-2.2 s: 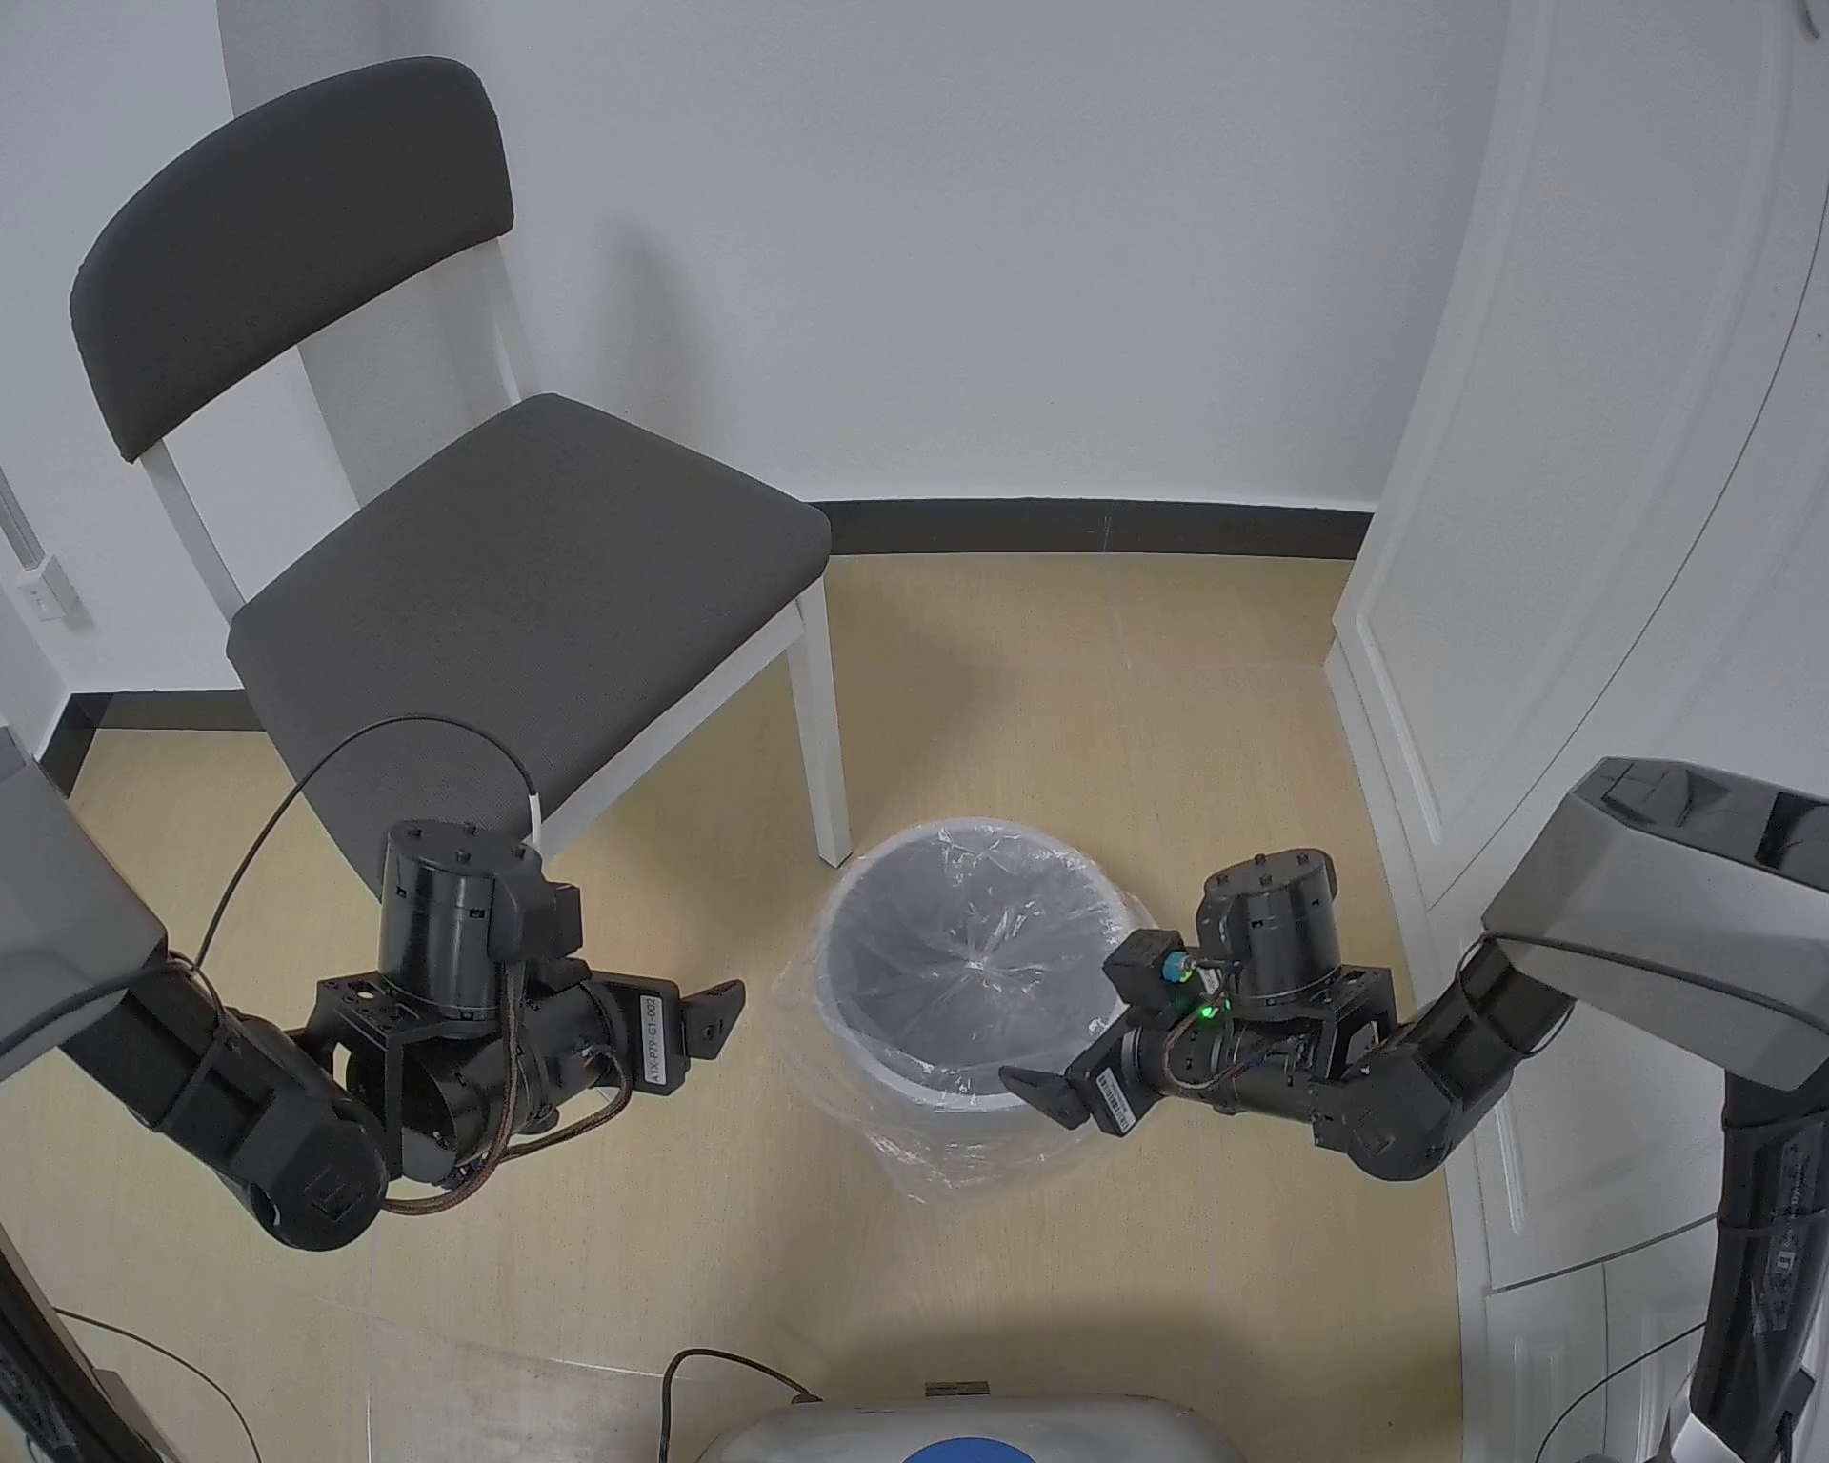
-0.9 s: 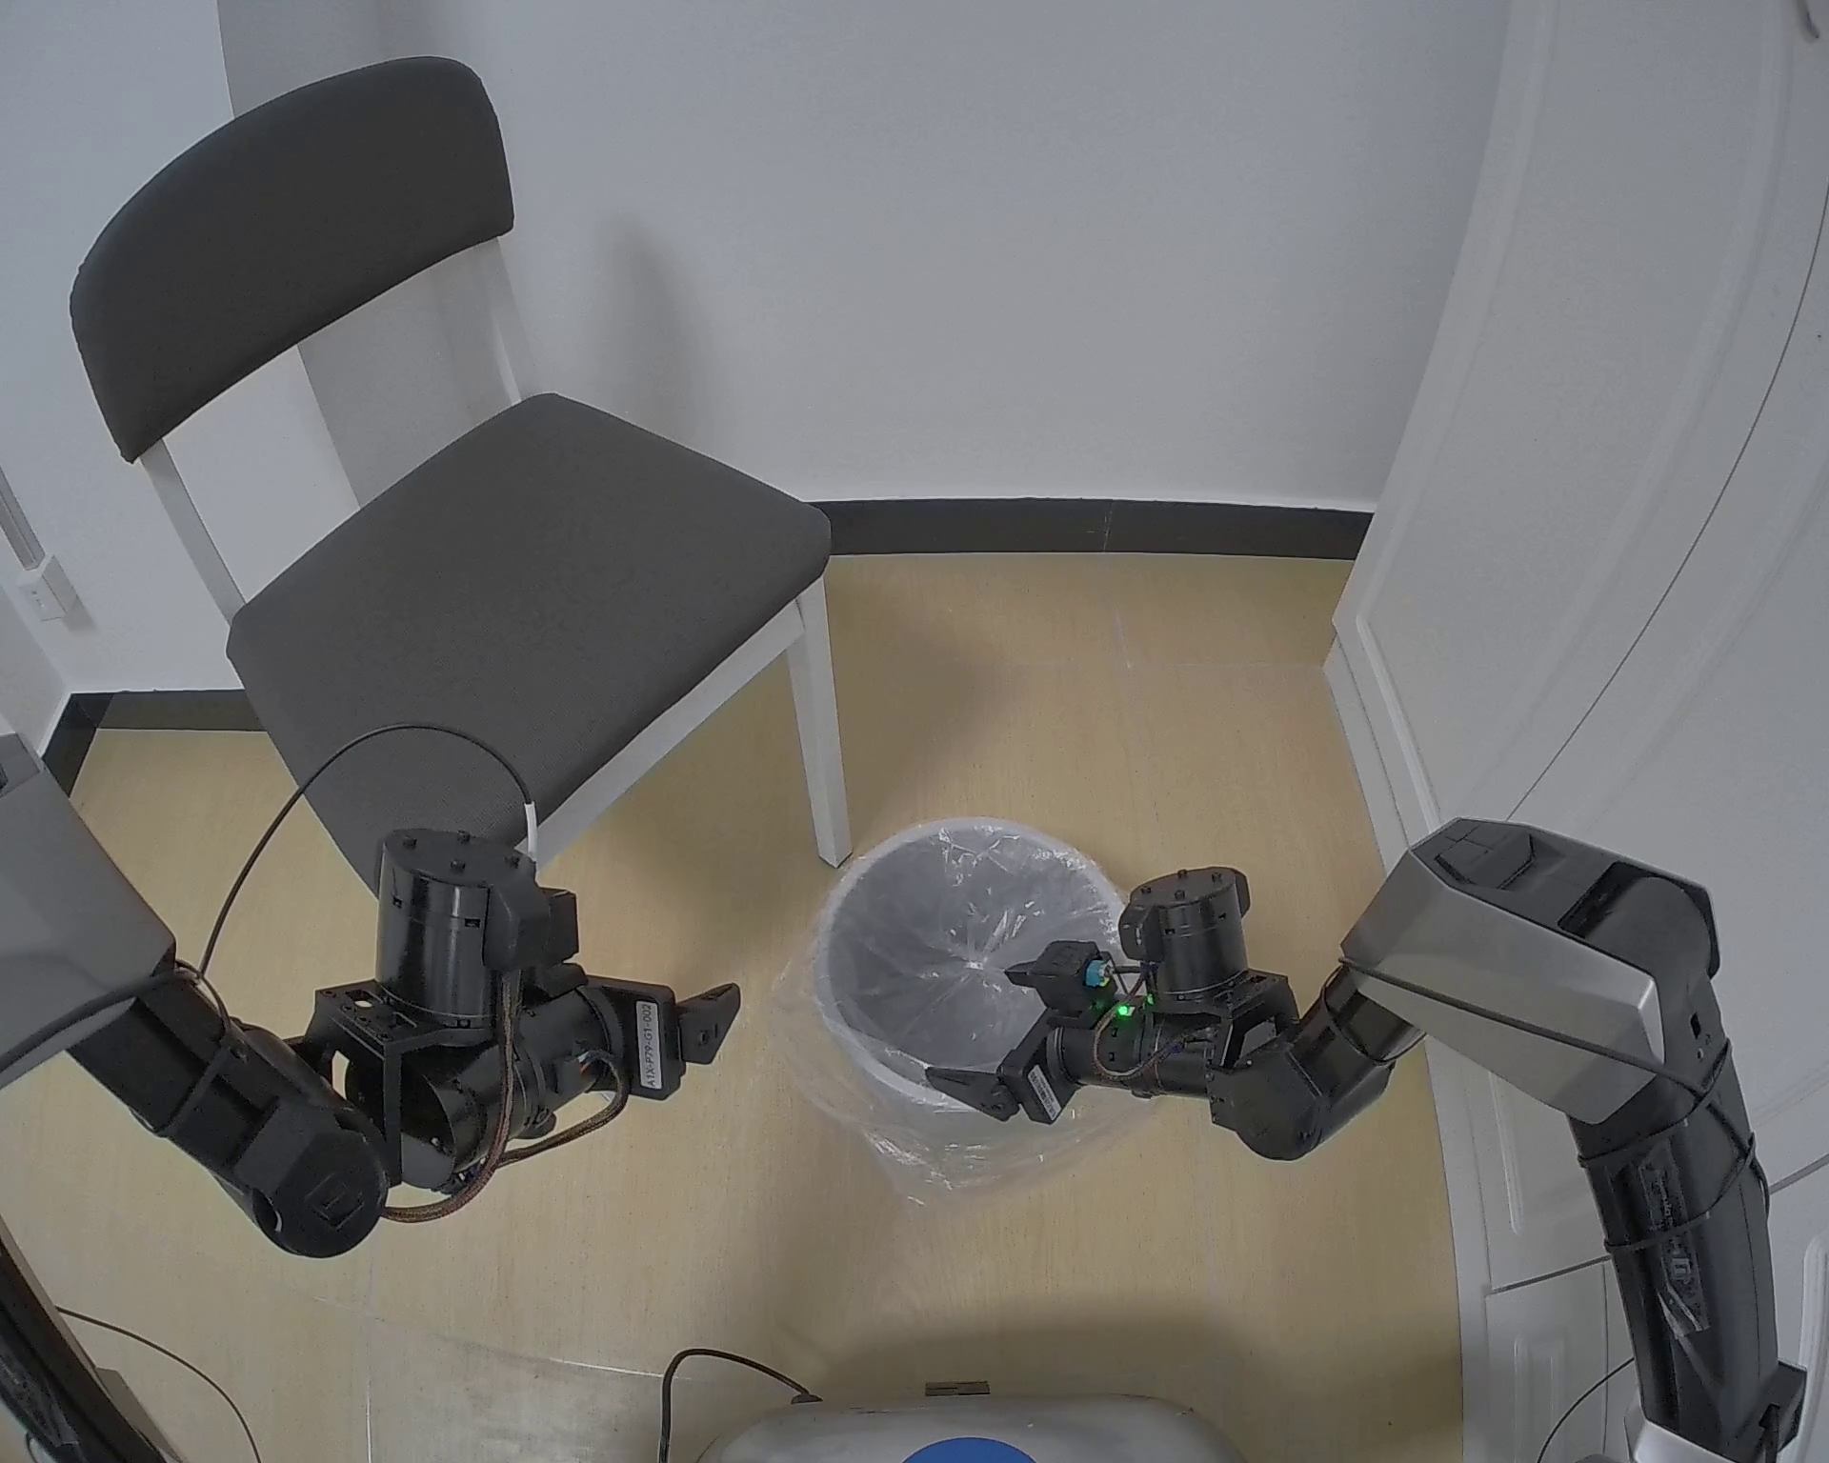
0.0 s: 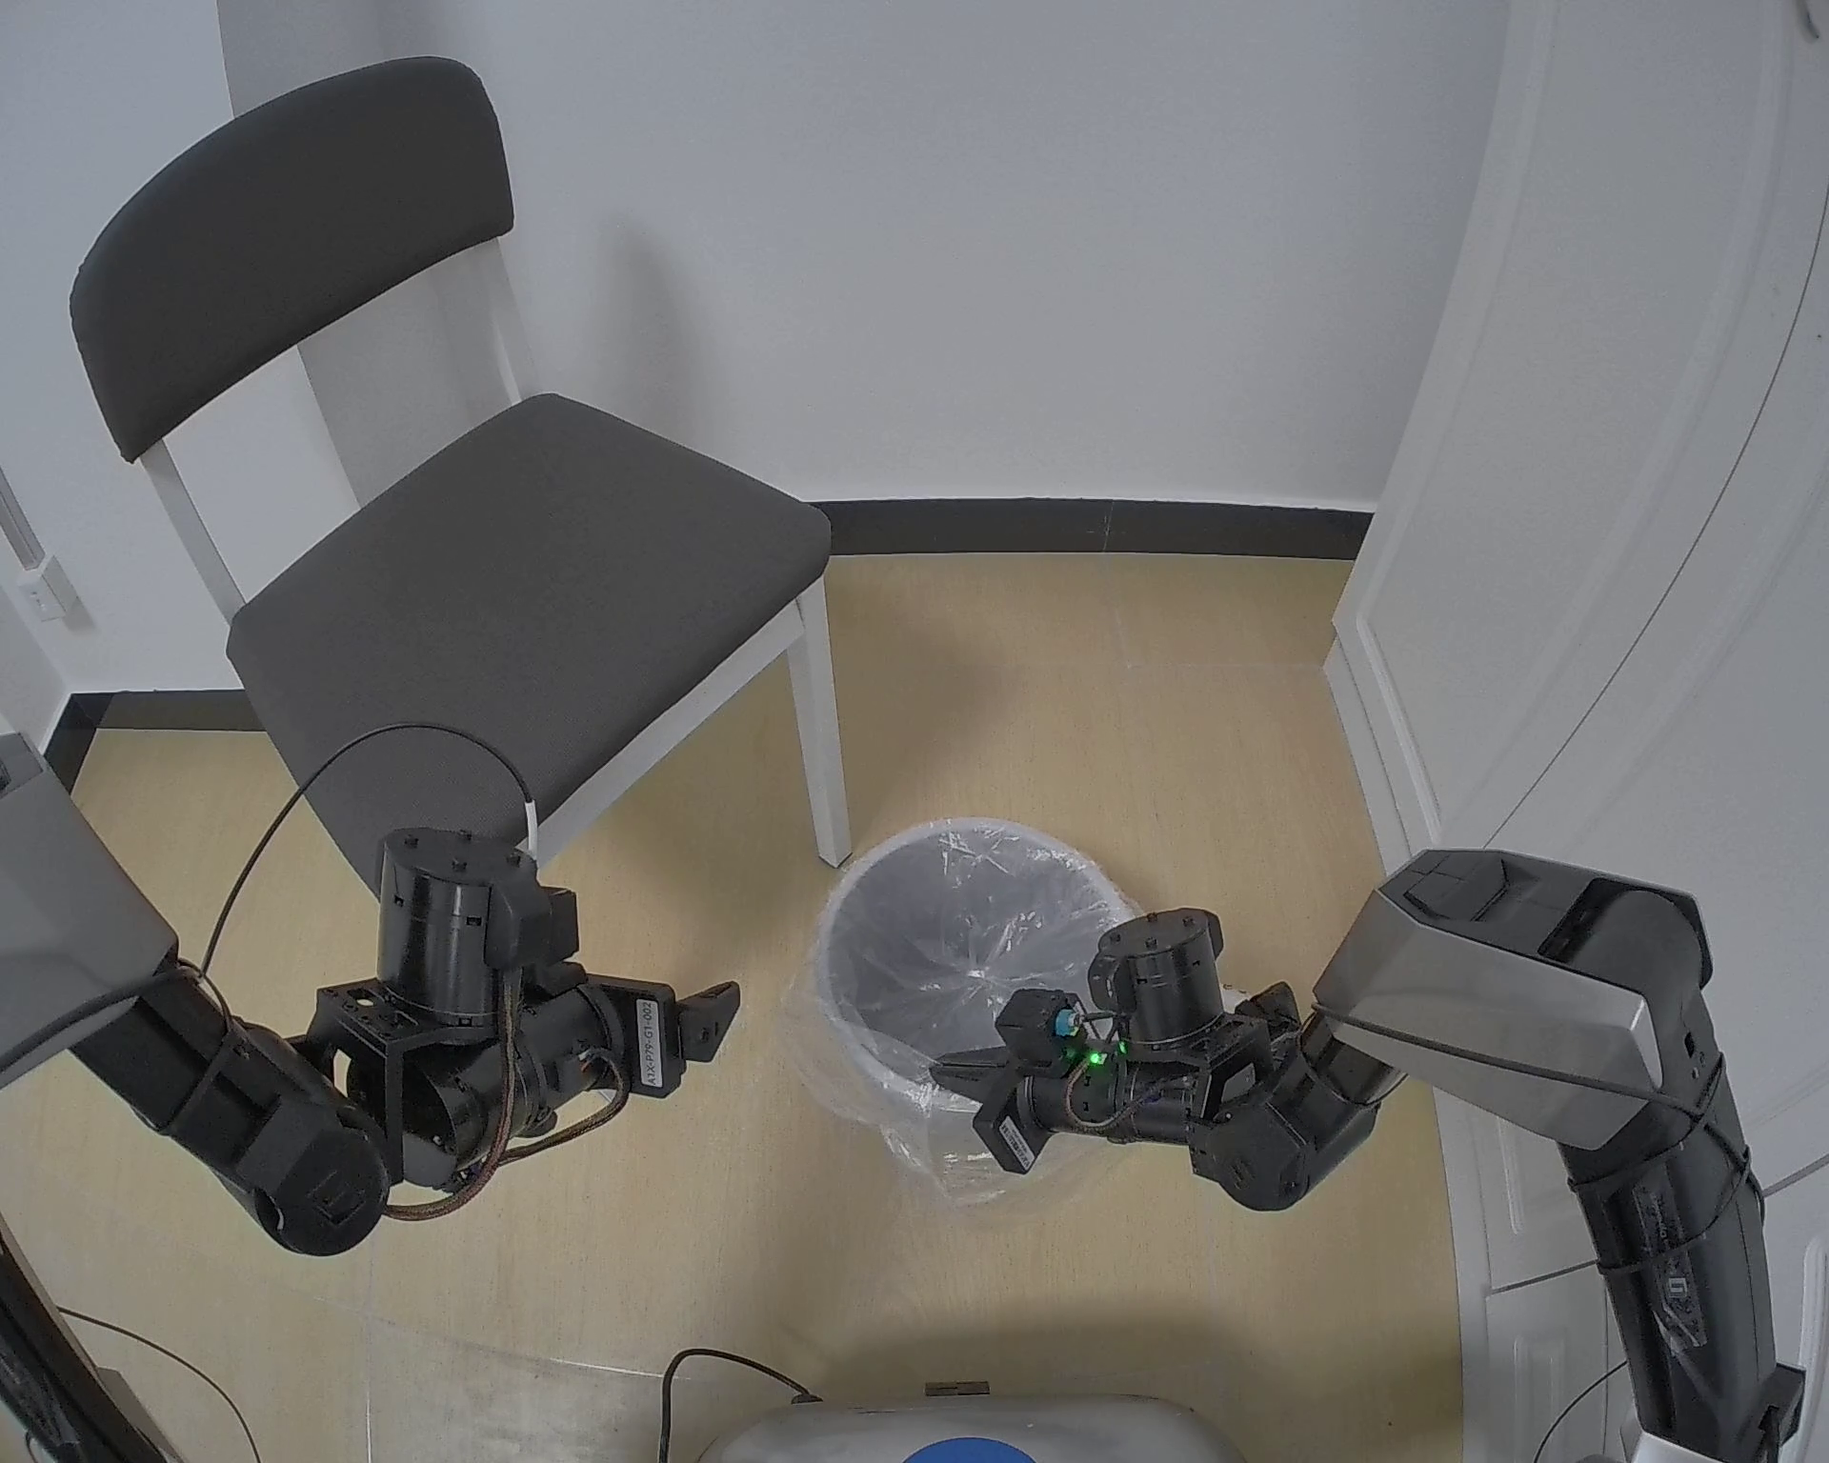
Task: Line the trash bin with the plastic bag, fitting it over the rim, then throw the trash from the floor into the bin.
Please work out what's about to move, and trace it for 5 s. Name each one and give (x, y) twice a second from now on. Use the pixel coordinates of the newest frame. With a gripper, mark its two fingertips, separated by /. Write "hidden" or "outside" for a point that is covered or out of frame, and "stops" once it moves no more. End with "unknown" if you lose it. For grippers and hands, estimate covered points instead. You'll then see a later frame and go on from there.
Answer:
white round trash bin: (974, 969) (976, 965) (982, 944) (990, 909) (999, 884) (1007, 859) stops
clear plastic bag: (972, 1003) (972, 1003) (976, 971) (986, 929) (999, 903) (1012, 877) stops
robot's right gripper: (939, 1074)/(943, 1069) (909, 1139)/(913, 1133) (955, 1085)/(959, 1080) (963, 1045)/(967, 1041) (1014, 1005)/(1018, 1001) (1056, 971)/(1060, 968) (1067, 969)/(1071, 966) (1055, 1003)/(1084, 976) (1024, 1027)/(1105, 939) (950, 943)/(1035, 850) (947, 986)/(1018, 891)

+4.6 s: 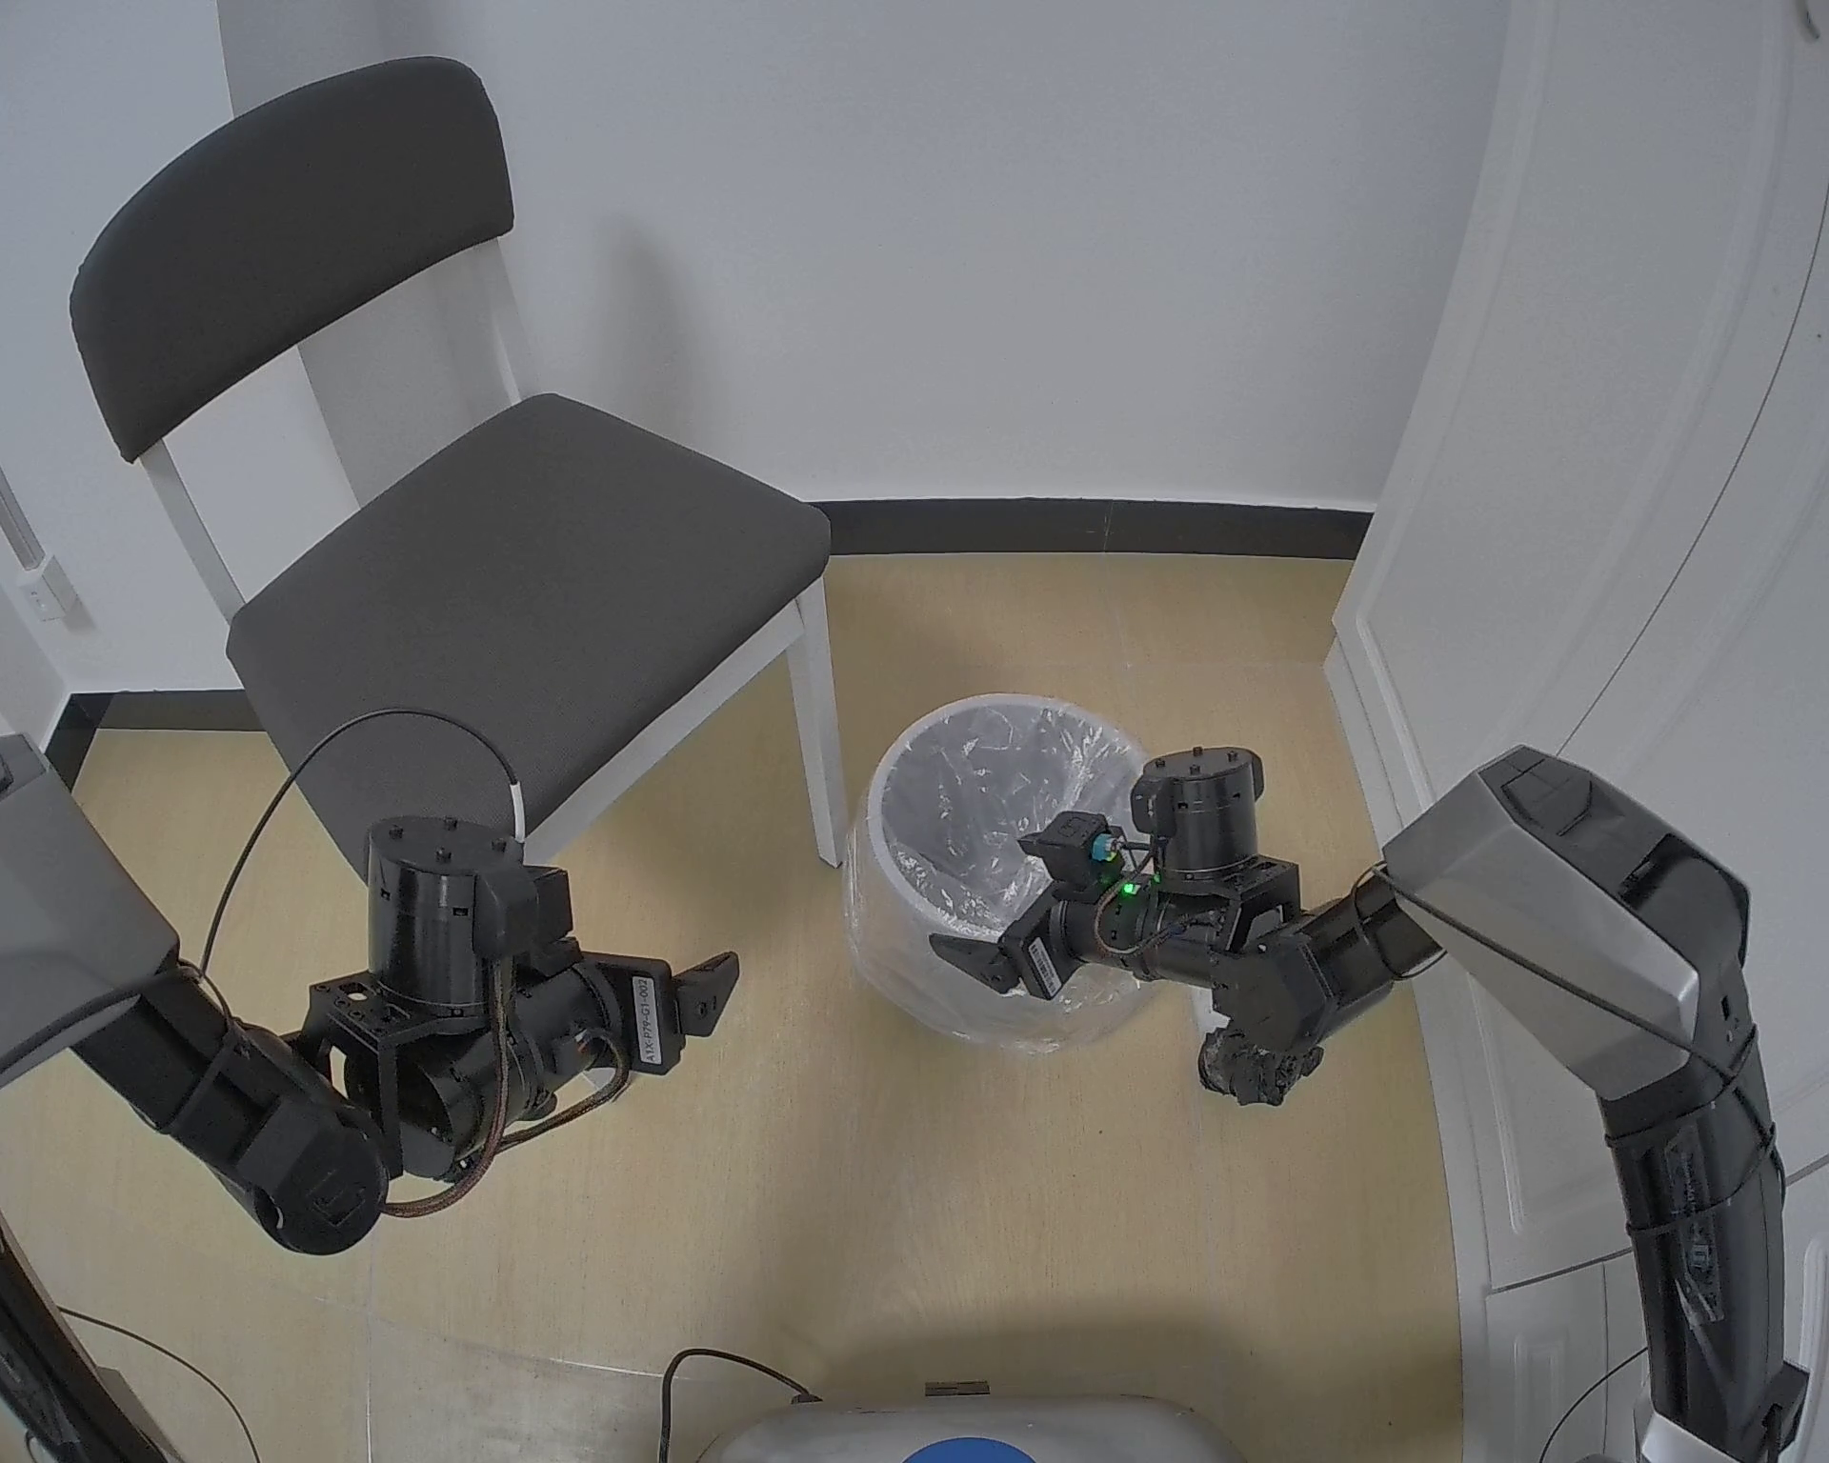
white round trash bin: (1009, 851) (1009, 851) (1009, 851) (1009, 851) (1023, 881) (1023, 923) (962, 976) (953, 1007) (964, 1017) stops
clear plastic bag: (1020, 872) (1020, 872) (1020, 872) (1020, 872) (1032, 903) (1030, 946) (973, 1002) (962, 1035) (967, 1043) stops
robot's left gripper: (575, 949)/(727, 964) (573, 951)/(724, 966) (567, 949)/(718, 963) (567, 949)/(717, 963) (568, 951)/(718, 965) (567, 950)/(717, 964) (565, 946)/(715, 959) (562, 940)/(713, 953) (556, 931)/(709, 943) stops
robot's right gripper: (940, 943)/(1024, 851) (945, 971)/(1012, 873) (965, 968)/(1022, 865) (973, 996)/(1024, 893) (998, 962)/(1005, 946) (965, 1004)/(971, 987) (903, 1078)/(907, 1060) (886, 1151)/(894, 1115) (870, 1222)/(899, 1093) (926, 1143)/(983, 996) (1145, 990)/(1258, 900)

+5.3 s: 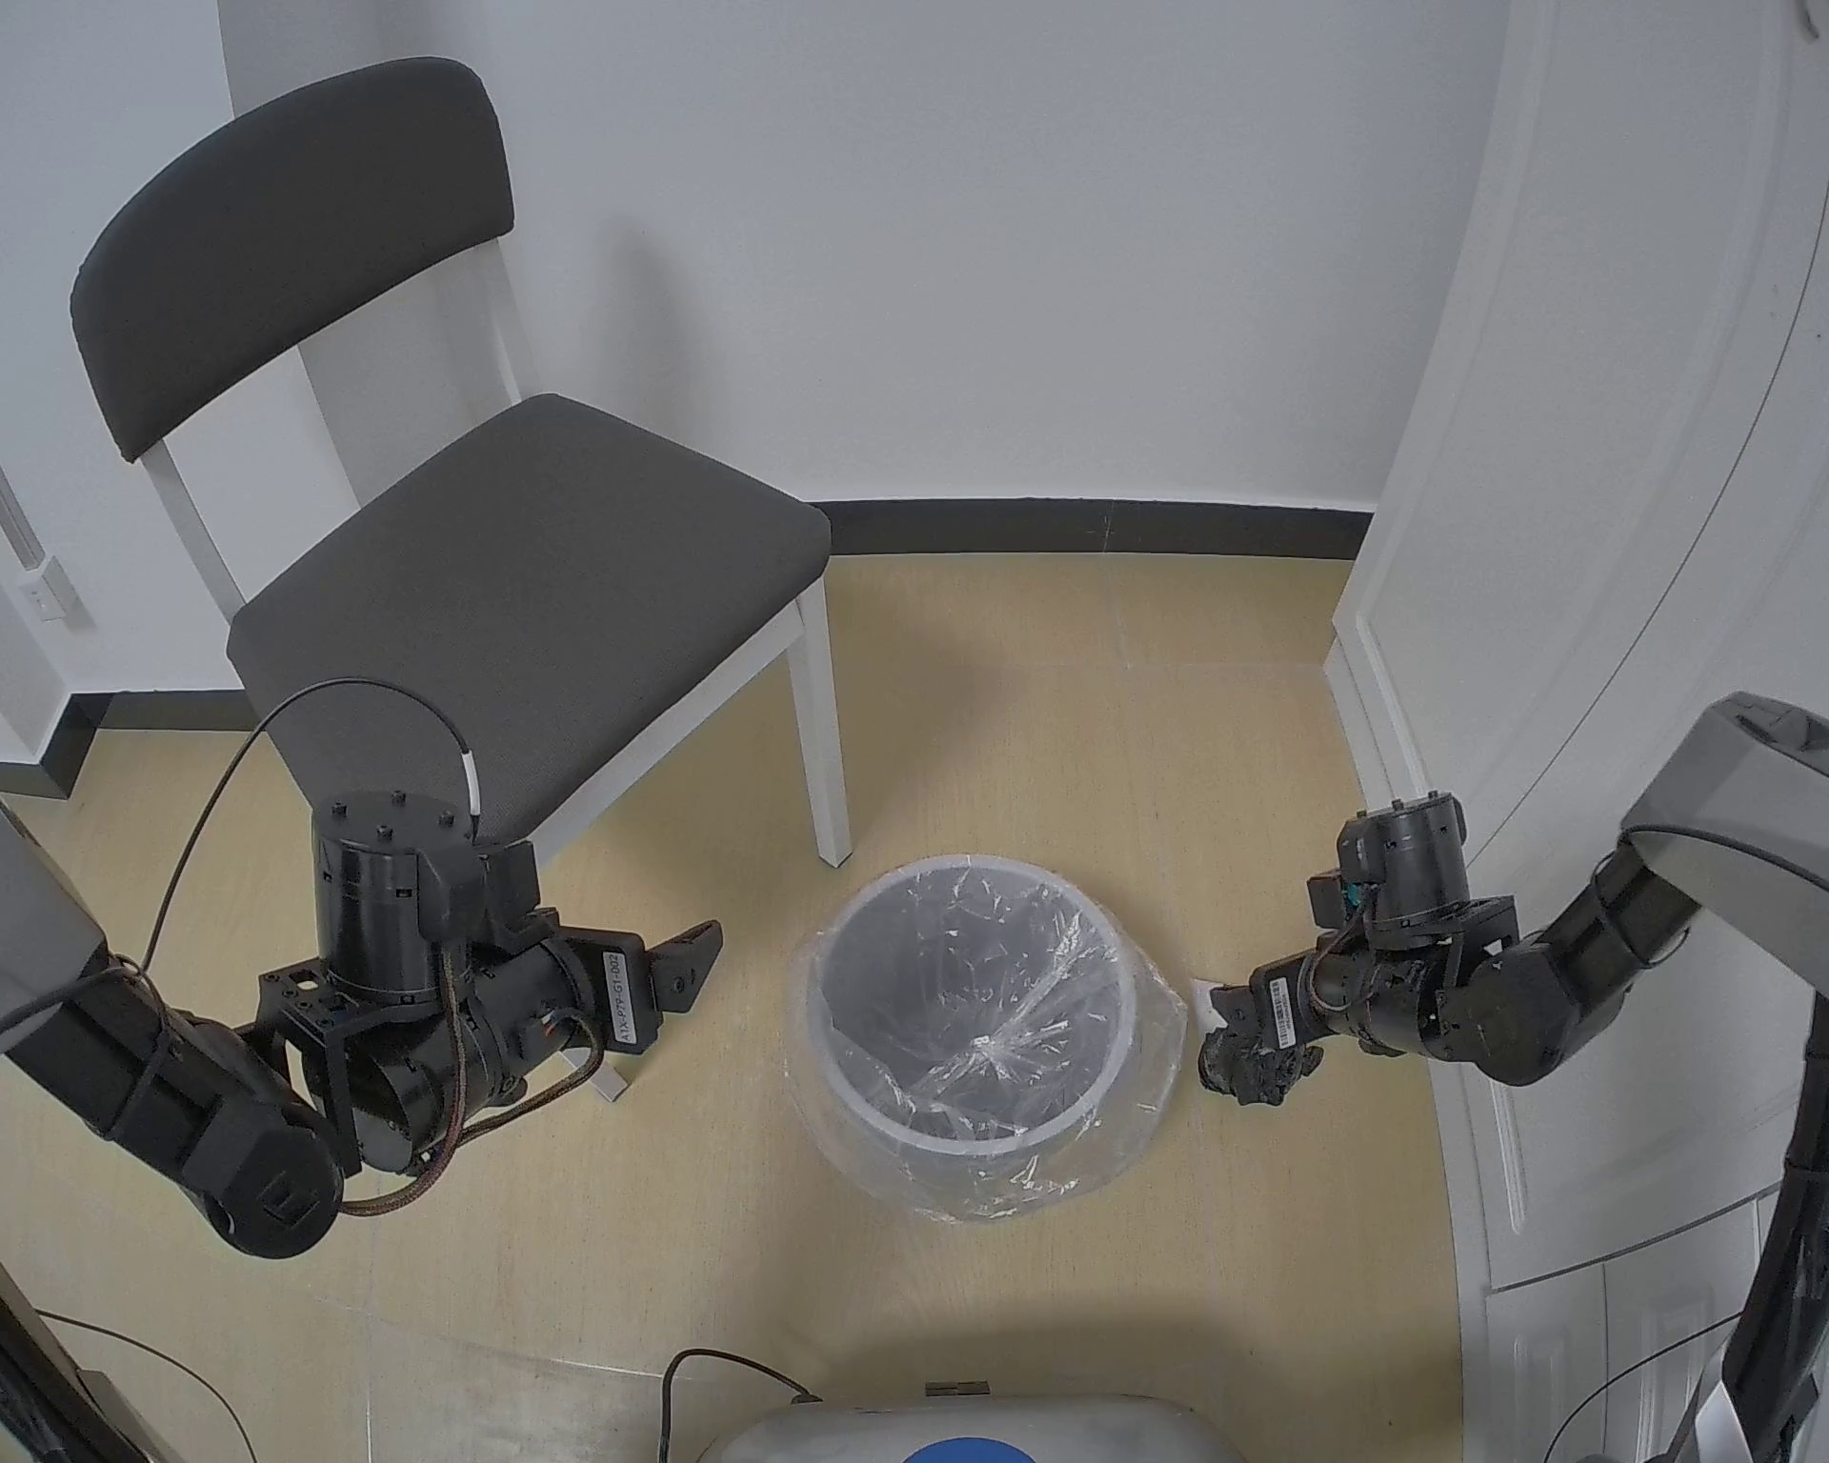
crumpled black plastic trash: (1257, 1046) (1257, 1046) (1257, 1046) (1257, 1051) (1258, 1071) (1259, 1052) (1270, 1006) (1294, 920) (1267, 869) (1162, 869) (1057, 869)
white paper wrapper: (1232, 1014) (1232, 1014) (1232, 1014) (1233, 1015) (1243, 1014) (1259, 996) (1281, 949) (1313, 856) (1288, 794) (1180, 778) (1072, 763)
robot's left gripper: (555, 920)/(710, 934) (574, 878)/(727, 888) (592, 910)/(741, 925) (603, 934)/(750, 953) (606, 941)/(753, 960) (605, 940)/(753, 960) (602, 934)/(750, 957) (591, 912)/(741, 934) (584, 899)/(737, 920) stops
robot's right gripper: (1222, 994)/(1342, 949) (1247, 998)/(1357, 986) (1235, 974)/(1337, 976) (1208, 1020)/(1302, 1039) (1253, 1039)/(1258, 1040) (1266, 1014)/(1271, 1016) (1284, 946)/(1289, 948) (1314, 861)/(1319, 863) (1334, 782)/(1339, 784) (1215, 754)/(1221, 756) (1076, 795)/(1083, 798)

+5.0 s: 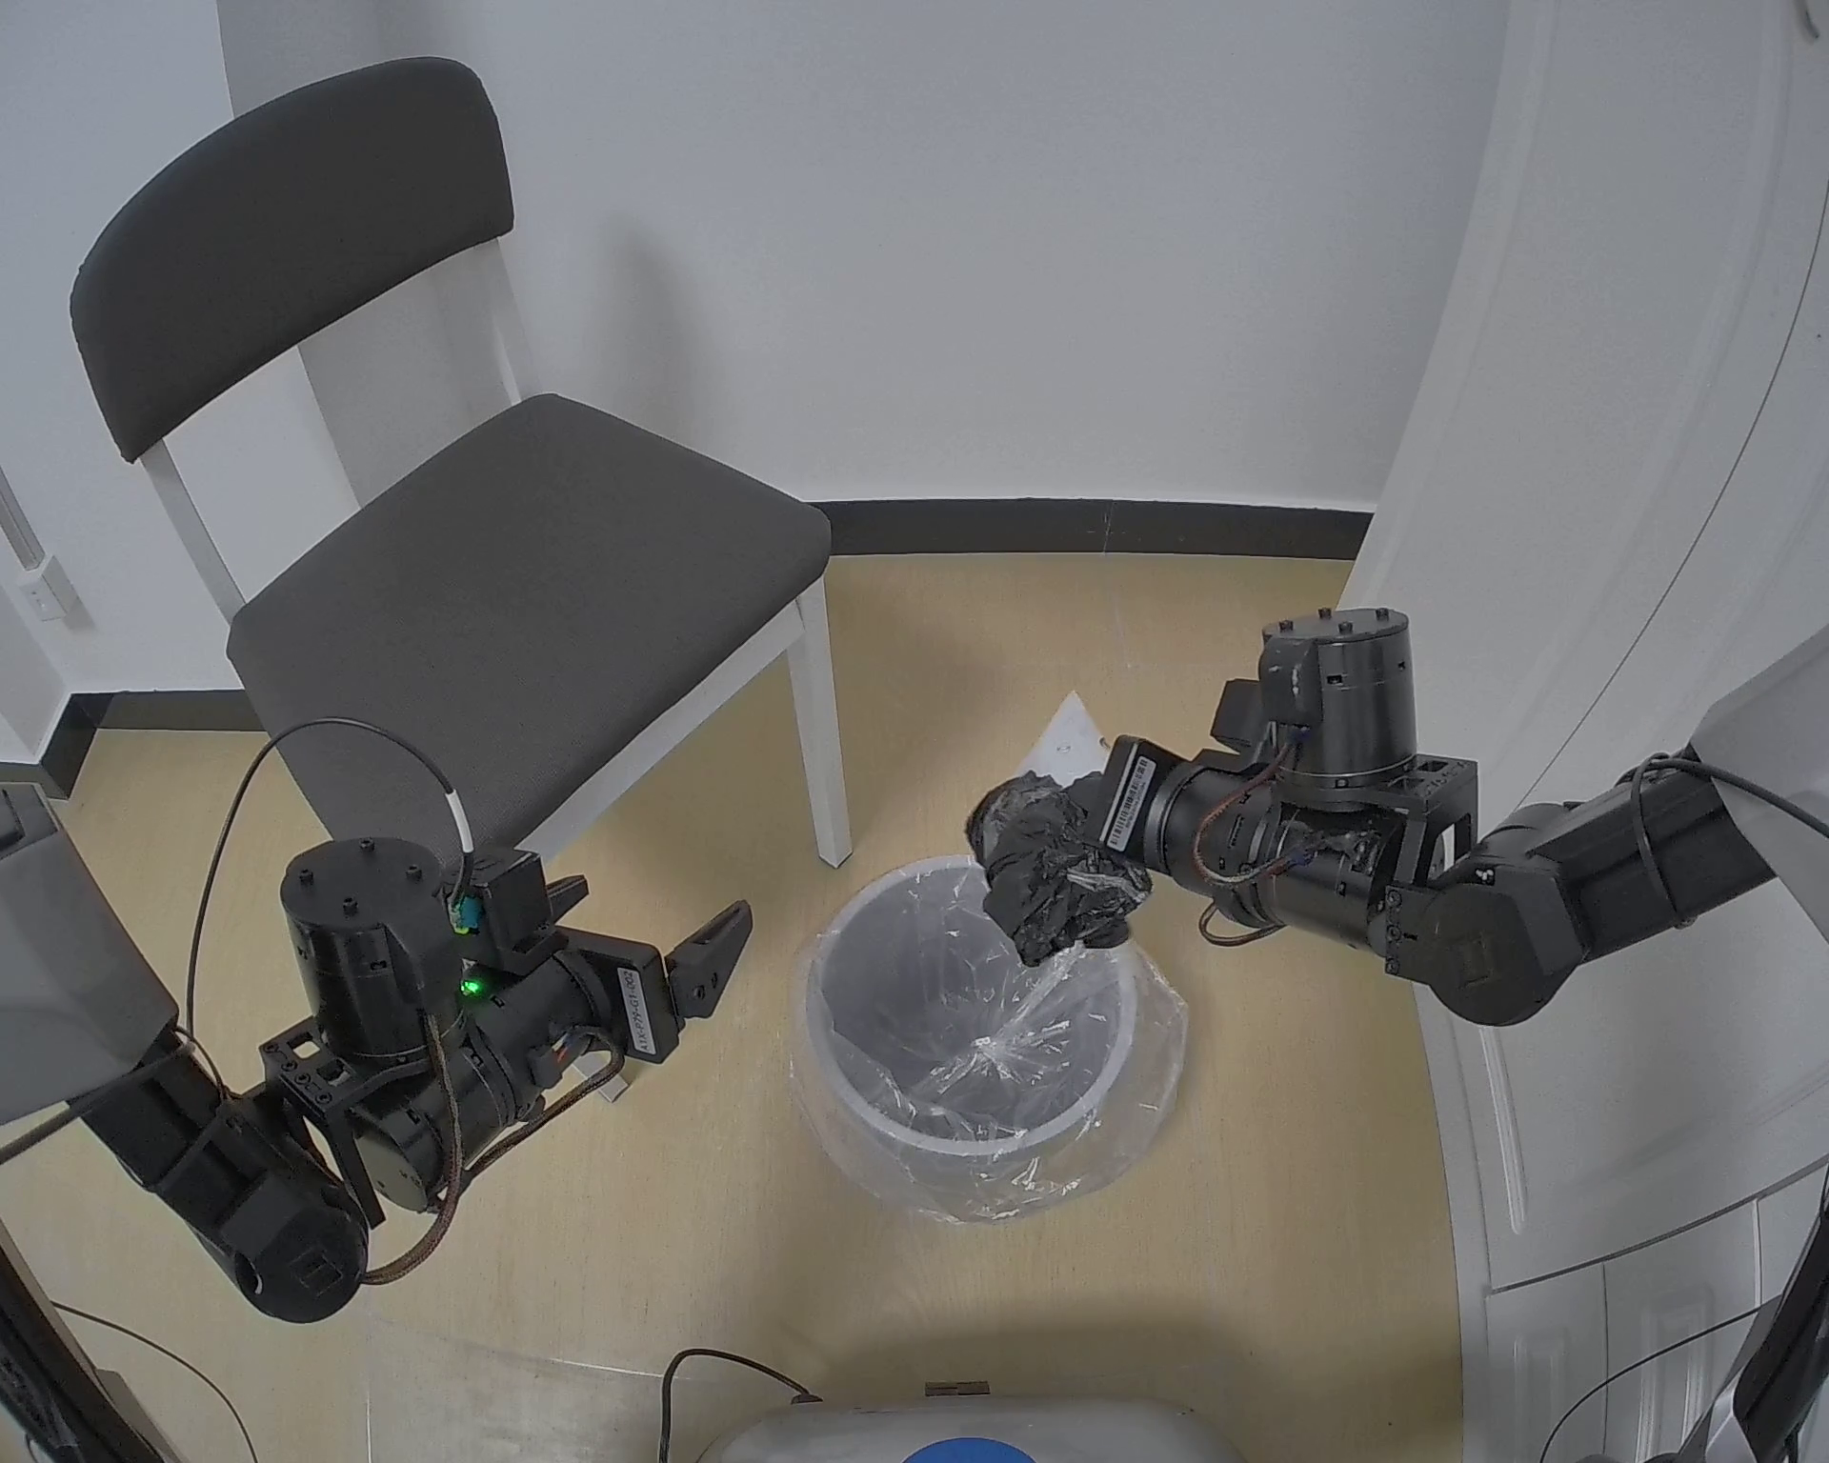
crumpled black plastic trash: (1057, 869) (969, 959) (963, 1044) (966, 1069) (957, 1024) (967, 1060) stops
white paper wrapper: (1072, 763) (984, 861) (971, 944) (974, 973) (971, 943) (969, 969) (971, 988) stops
robot's left gripper: (582, 888)/(739, 914) (582, 888)/(739, 914) (581, 886)/(738, 911) (584, 888)/(741, 915) (599, 903)/(756, 932) (602, 907)/(759, 937) (603, 908)/(759, 938) (596, 891)/(755, 920) (496, 742)/(670, 757) (168, 605)/(281, 585) outside/(15, 796)
robot's right gripper: (1076, 795)/(1083, 798) (978, 881)/(984, 884) (970, 994)/(977, 996) (965, 1029)/(971, 1031) (966, 970)/(972, 972) (970, 1014)/(976, 1016) (912, 988)/(1024, 1023) (954, 928)/(1077, 955) (1153, 727)/(1295, 750) (1504, 443)/(1641, 503) outside

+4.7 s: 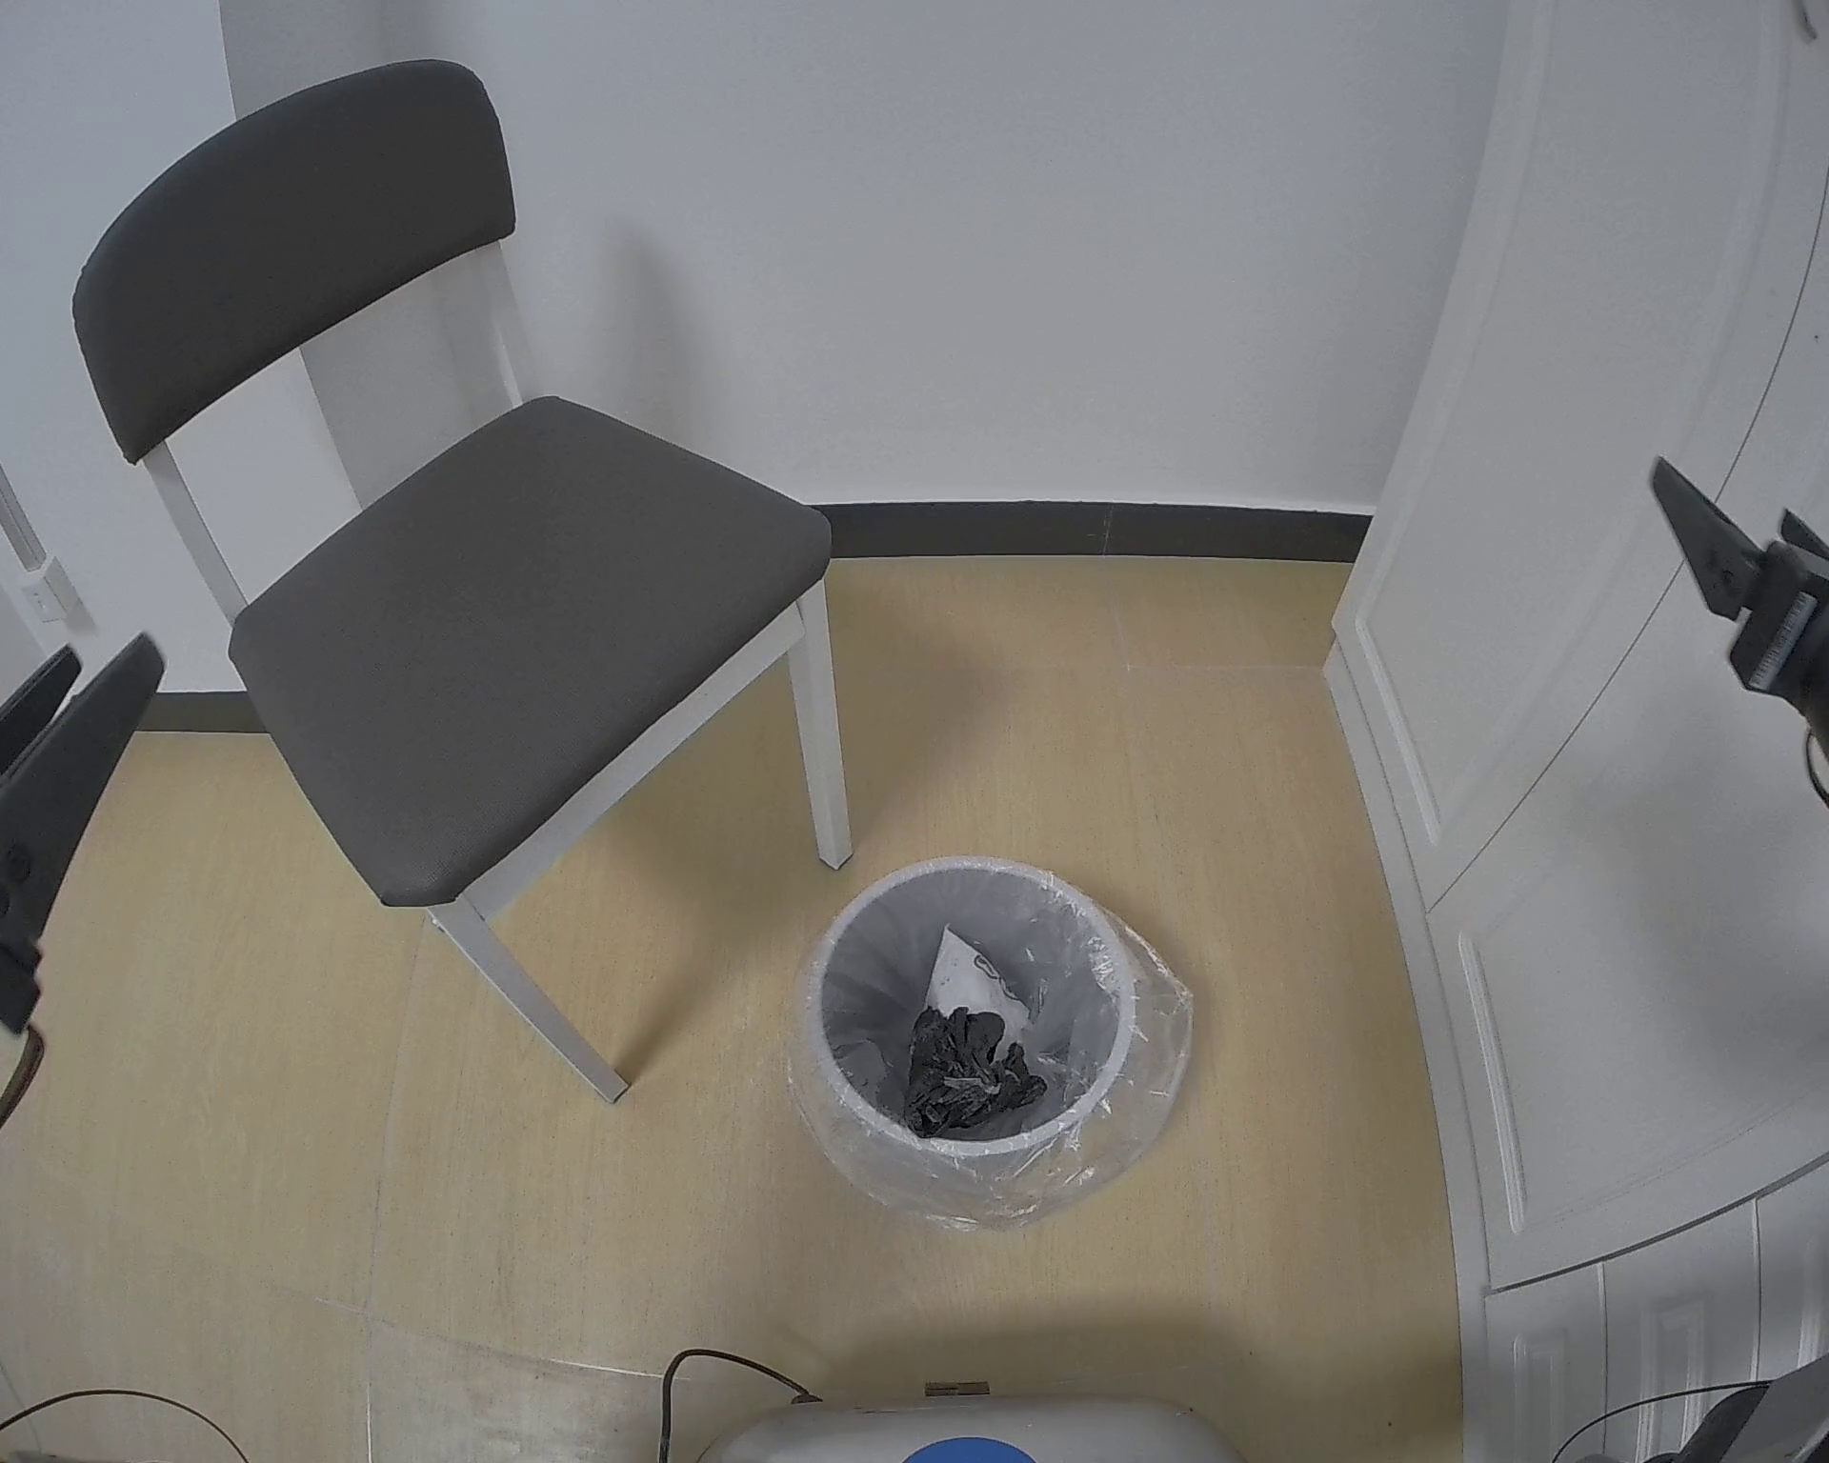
robot's left gripper: (70, 665)/(147, 660) outside outside outside/(16, 1119) (23, 1212)/(131, 1230) (20, 1214)/(128, 1232) (19, 1213)/(126, 1230) (18, 1212)/(124, 1228) (22, 1217)/(120, 1224) (26, 1213)/(132, 1232) (88, 1227)/(223, 1302)
robot's right gripper: (1671, 472)/(1790, 522) outside outside outside (1753, 1195)/outside (1698, 1256)/(1792, 1171) (1777, 1172)/outside (1794, 1165)/outside (1738, 1208)/outside (1712, 1236)/outside (1743, 1204)/outside

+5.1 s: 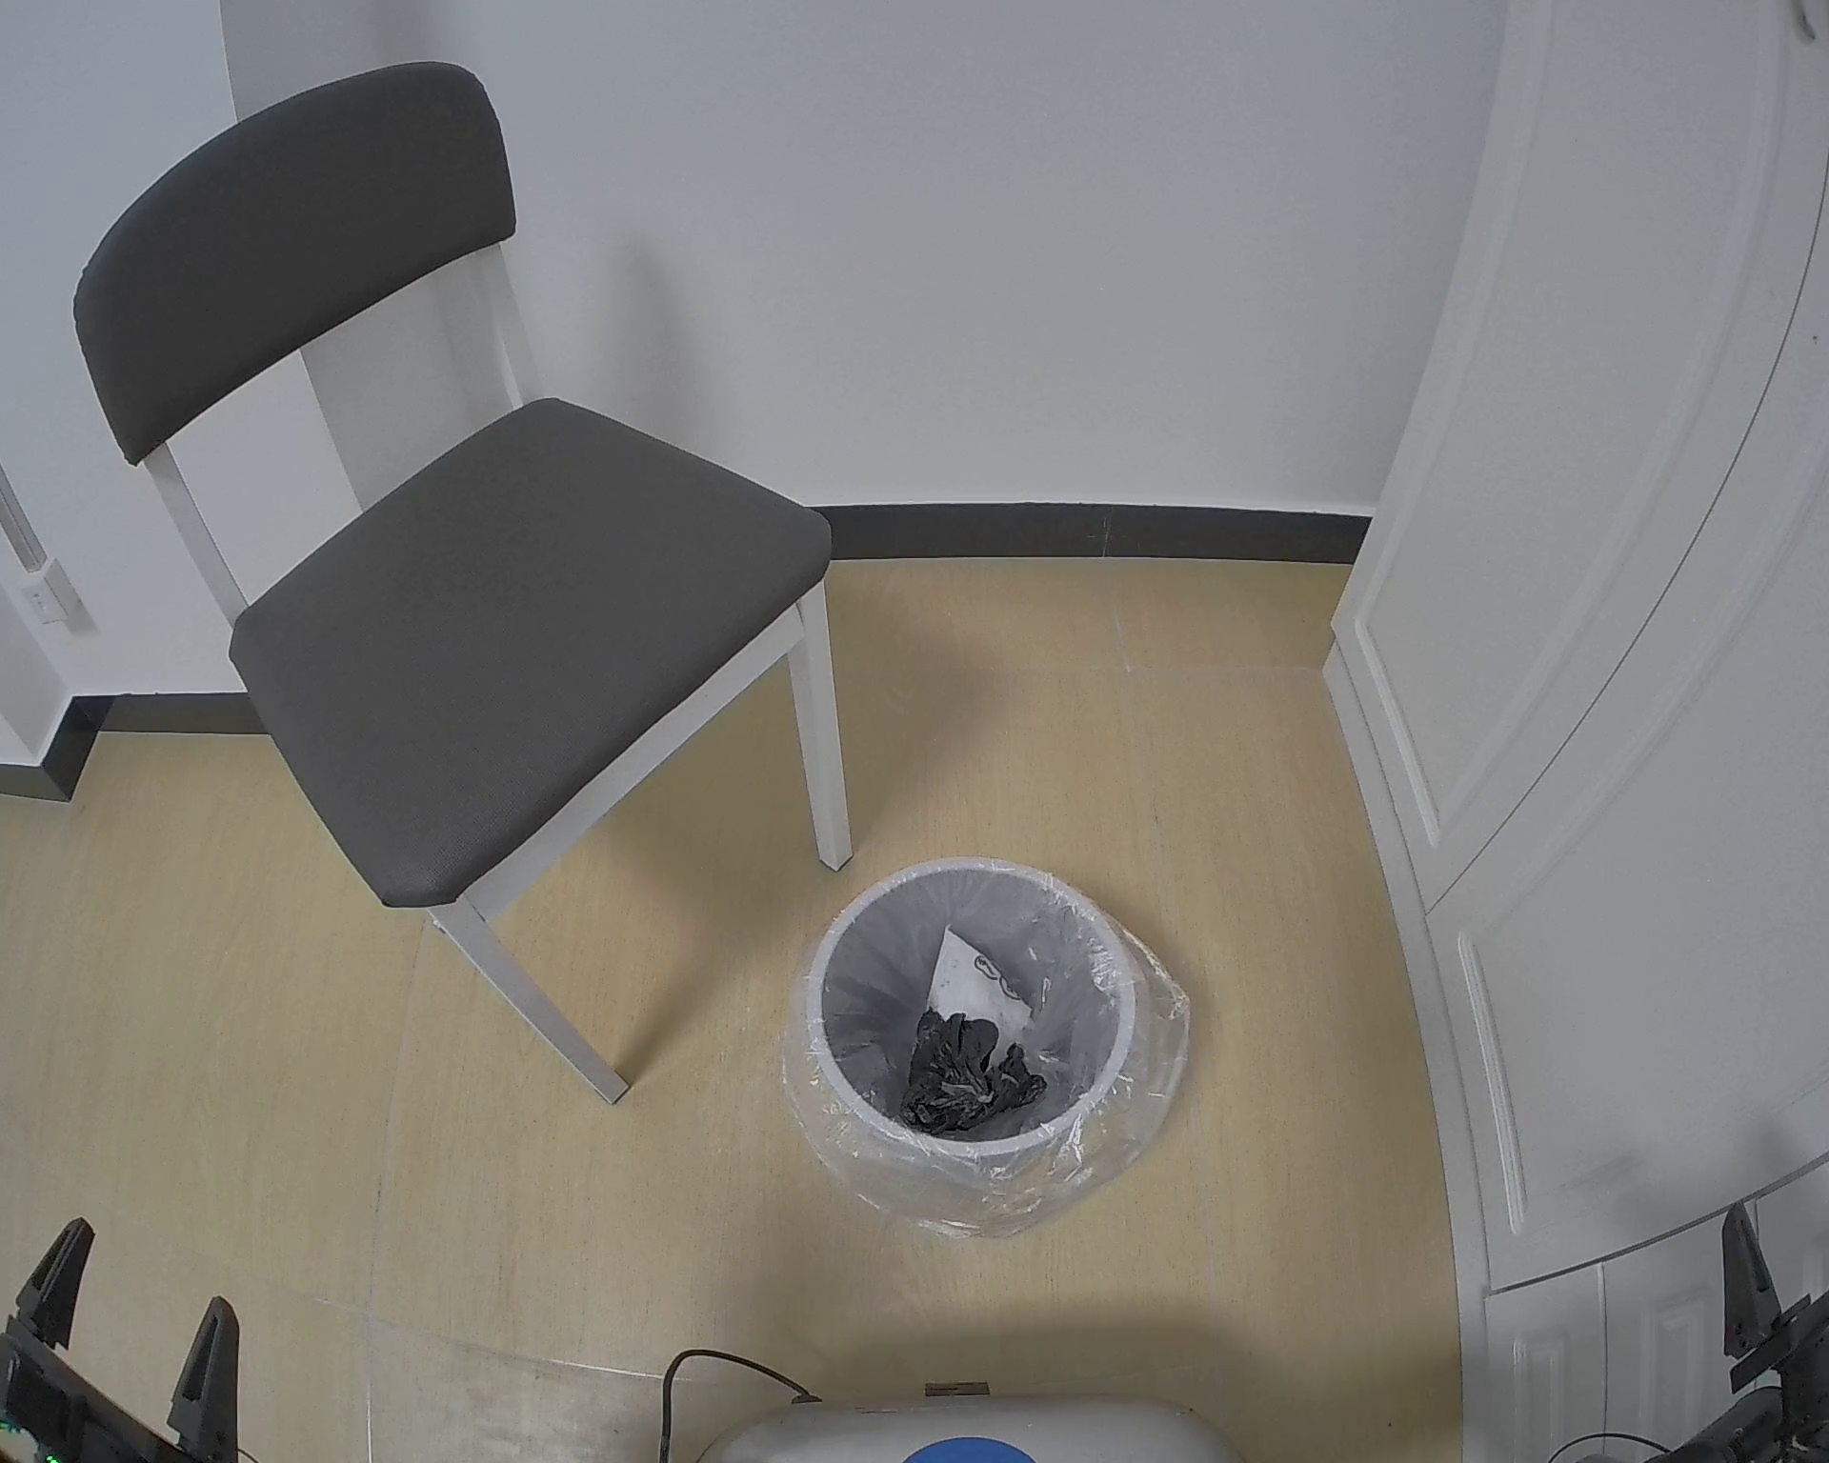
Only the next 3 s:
robot's right gripper: (1737, 1209)/outside (1691, 1260)/(1810, 1154) (1795, 1164)/outside (1737, 1209)/outside (1705, 1242)/(1802, 1177) stops

